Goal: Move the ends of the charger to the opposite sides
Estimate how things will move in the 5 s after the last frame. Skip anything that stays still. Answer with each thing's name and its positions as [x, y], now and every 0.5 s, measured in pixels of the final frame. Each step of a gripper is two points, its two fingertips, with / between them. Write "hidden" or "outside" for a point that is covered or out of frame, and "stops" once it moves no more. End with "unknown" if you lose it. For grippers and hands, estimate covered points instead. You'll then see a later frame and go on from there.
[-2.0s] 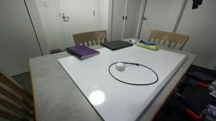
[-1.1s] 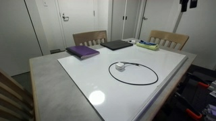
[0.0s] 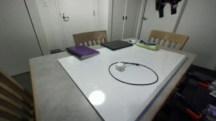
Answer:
gripper: [161, 17]/[173, 14] [152, 21]/[165, 18] [151, 21]/[164, 18] [145, 20]/[157, 19] [134, 22]/[144, 23] [122, 28]/[133, 30] [118, 32]/[131, 35] [114, 39]/[127, 41] [114, 46]/[129, 49] [119, 52]/[133, 56] [119, 54]/[132, 58]

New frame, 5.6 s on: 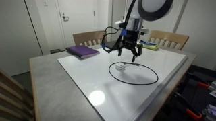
white charger with black cable: [130, 72] [130, 72] [130, 72] [130, 72] [130, 72] [130, 72] [130, 71] [131, 70] [132, 69] [132, 68] [134, 67]
gripper: [120, 56]/[132, 61] [119, 61]/[131, 66] [116, 61]/[128, 66] [115, 62]/[126, 68] [116, 63]/[126, 68] [118, 65]/[124, 68] [118, 64]/[124, 67] [120, 57]/[125, 60] [129, 51]/[133, 54] [130, 51]/[134, 54] [133, 51]/[136, 54]

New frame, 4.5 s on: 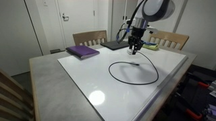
white charger with black cable: [132, 68] [133, 67] [135, 67] [136, 67] [138, 69] [140, 70] stops
gripper: [130, 51]/[134, 54] [133, 51]/[135, 54] [142, 49]/[142, 52] [143, 49]/[143, 52] [151, 51]/[149, 54] [162, 56]/[157, 58] [163, 56]/[159, 58] [170, 56]/[164, 58] [175, 58]/[168, 59] [173, 57]/[166, 58] [173, 55]/[162, 57]

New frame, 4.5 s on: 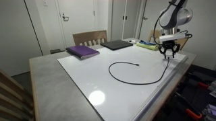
gripper: [173, 57]/[166, 58] [172, 56]/[163, 57] [172, 50]/[160, 53] [167, 45]/[157, 48] [167, 46]/[162, 50] [165, 46]/[162, 50] [154, 50]/[151, 53] [144, 51]/[141, 55] [137, 56]/[136, 61] [137, 60]/[137, 66] [140, 61]/[140, 68]

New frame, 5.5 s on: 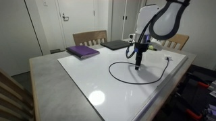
white charger with black cable: [141, 70] [141, 70] [141, 70] [141, 70] [139, 70] [138, 71] [135, 71] [135, 72] [134, 72] [132, 73] [130, 75]
gripper: [137, 62]/[137, 69] [137, 63]/[135, 69] [135, 63]/[135, 66] [134, 64]/[134, 64] [130, 64]/[130, 64] [127, 63]/[127, 63] [119, 60]/[120, 60] [119, 60]/[119, 60] [117, 59]/[117, 59] [106, 57]/[107, 57] [105, 57]/[105, 58]

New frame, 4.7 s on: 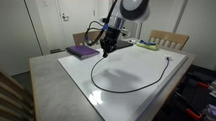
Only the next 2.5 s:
white charger with black cable: [131, 74] [130, 75] [128, 77] [127, 79] [127, 80] [123, 83]
gripper: [104, 57]/[105, 58] [105, 57]/[105, 58] [99, 58]/[100, 58] [88, 61]/[89, 61] [87, 62]/[88, 62] [73, 67]/[74, 68]

